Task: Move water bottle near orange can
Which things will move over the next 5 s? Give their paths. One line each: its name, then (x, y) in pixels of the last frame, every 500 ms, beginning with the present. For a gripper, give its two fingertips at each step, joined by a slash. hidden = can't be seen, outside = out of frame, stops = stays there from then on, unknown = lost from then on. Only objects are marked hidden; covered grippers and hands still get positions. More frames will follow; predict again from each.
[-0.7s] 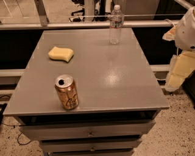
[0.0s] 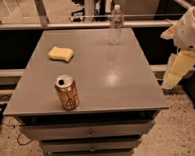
clear water bottle: (116, 26) (116, 26) (116, 26) (116, 26) (116, 26) (116, 26) (116, 26) (116, 26) (115, 26) (113, 26) (107, 29)
robot gripper: (165, 87)/(161, 36) (150, 68)/(153, 26) (141, 58)/(148, 21) (134, 52)/(145, 18) (128, 45)/(143, 14) (120, 41)/(135, 14) (112, 36)/(128, 14) (109, 34)/(122, 16) (108, 30)/(116, 19) (107, 27)/(111, 22) (102, 32)/(105, 25)

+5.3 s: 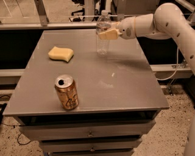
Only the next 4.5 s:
clear water bottle: (103, 33) (102, 33) (102, 35) (100, 42) (98, 54) (92, 64) (88, 70) (86, 73) (84, 75) (82, 76)
robot gripper: (98, 36)/(101, 29) (97, 36)/(100, 28) (97, 39)/(100, 30) (96, 46)/(99, 37) (94, 59)/(97, 48) (89, 69)/(91, 57) (86, 76)/(87, 62) (85, 80)/(84, 63) (85, 84)/(80, 60) (95, 90)/(80, 55)

